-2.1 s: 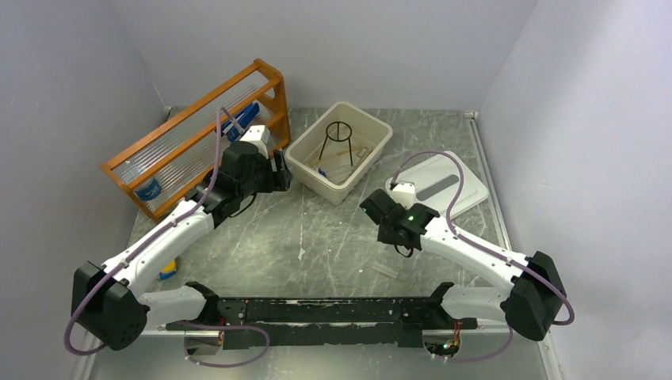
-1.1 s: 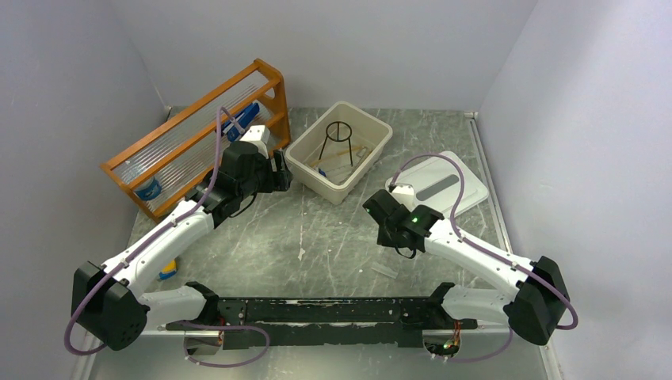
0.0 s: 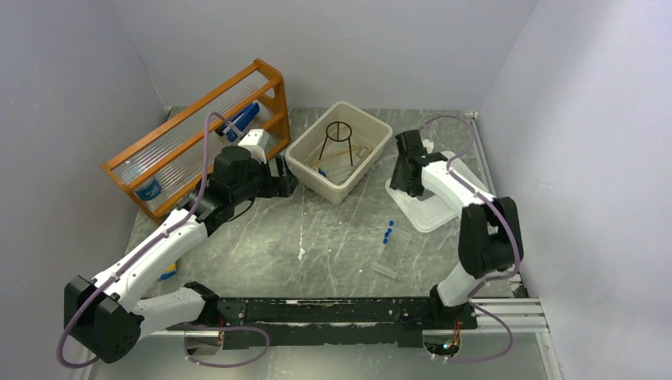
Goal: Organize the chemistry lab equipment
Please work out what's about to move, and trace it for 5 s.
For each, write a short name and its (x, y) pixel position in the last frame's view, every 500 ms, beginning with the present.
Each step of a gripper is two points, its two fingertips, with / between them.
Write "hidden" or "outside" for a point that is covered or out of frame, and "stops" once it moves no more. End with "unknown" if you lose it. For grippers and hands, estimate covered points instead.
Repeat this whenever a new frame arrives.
white bin lid with grey slot: (436, 191) (435, 191) (435, 190) (435, 185) (438, 174) (434, 166) (432, 161) (403, 121) (372, 104) (354, 128) (345, 144)
robot's left gripper: (273, 179)/(298, 180) (278, 183)/(301, 184) (283, 185)/(305, 186) (300, 187)/(320, 187) (344, 183)/(364, 183) (388, 170)/(407, 171) (410, 173)/(413, 173) (387, 145)/(389, 145) (331, 119)/(333, 118) (320, 147)/(321, 145) (298, 153)/(307, 145)
robot's right gripper: (396, 188)/(409, 192) (392, 174)/(400, 179) (402, 171)/(409, 176) (406, 171)/(407, 172) (415, 154)/(416, 155) (414, 147)/(415, 149) (410, 145)/(410, 147) (409, 127)/(418, 139) (414, 125)/(426, 136) (376, 150)/(389, 158) (369, 154)/(383, 162)

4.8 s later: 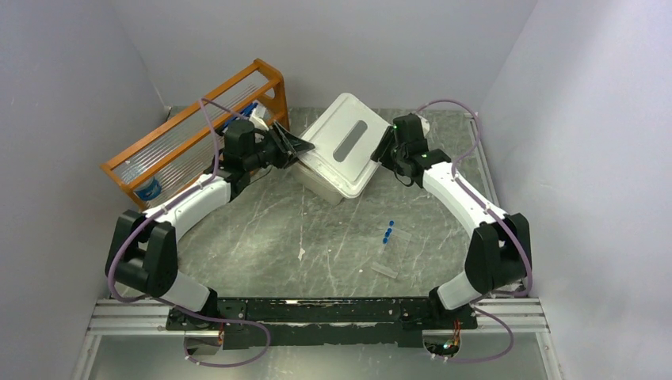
robot's left gripper: (308, 153)/(313, 147) (283, 153)/(296, 143) (275, 156)/(295, 147) (277, 157)/(296, 150) (279, 162)/(297, 155) (279, 163)/(295, 156) (278, 161)/(298, 154) (279, 155)/(295, 149) (281, 159)/(293, 155) (277, 154)/(296, 150) (278, 154)/(297, 150)
robot's right gripper: (373, 156)/(387, 163) (366, 153)/(376, 159) (364, 153)/(376, 161) (369, 159)/(378, 165) (361, 161)/(370, 166) (360, 156)/(365, 161) (361, 157)/(365, 162) (360, 158)/(365, 165) (351, 158)/(358, 167) (366, 138)/(383, 148) (376, 129)/(391, 137)

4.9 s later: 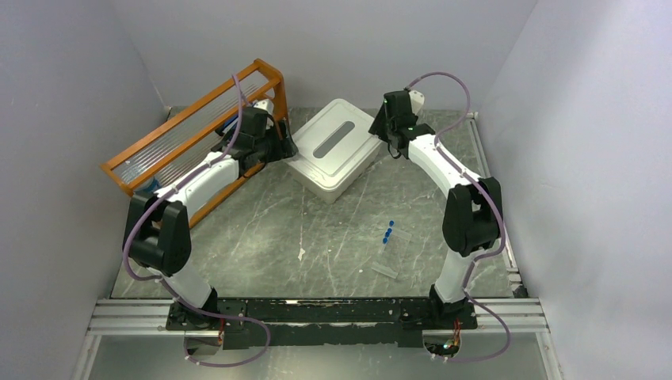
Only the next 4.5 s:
robot's left gripper: (278, 154)/(297, 150) (280, 154)/(300, 150) (279, 152)/(300, 148) (274, 153)/(292, 150) (271, 136)/(298, 135) (228, 156)/(260, 159) (174, 184)/(212, 182) (172, 192)/(210, 190) (180, 192)/(217, 192) (181, 191)/(218, 191)
robot's right gripper: (375, 130)/(391, 137) (385, 133)/(390, 137) (384, 131)/(392, 136) (380, 131)/(394, 139) (389, 137)/(406, 144) (413, 159)/(443, 172) (449, 175)/(481, 192) (452, 184)/(484, 202) (444, 185)/(476, 202) (440, 183)/(471, 199)

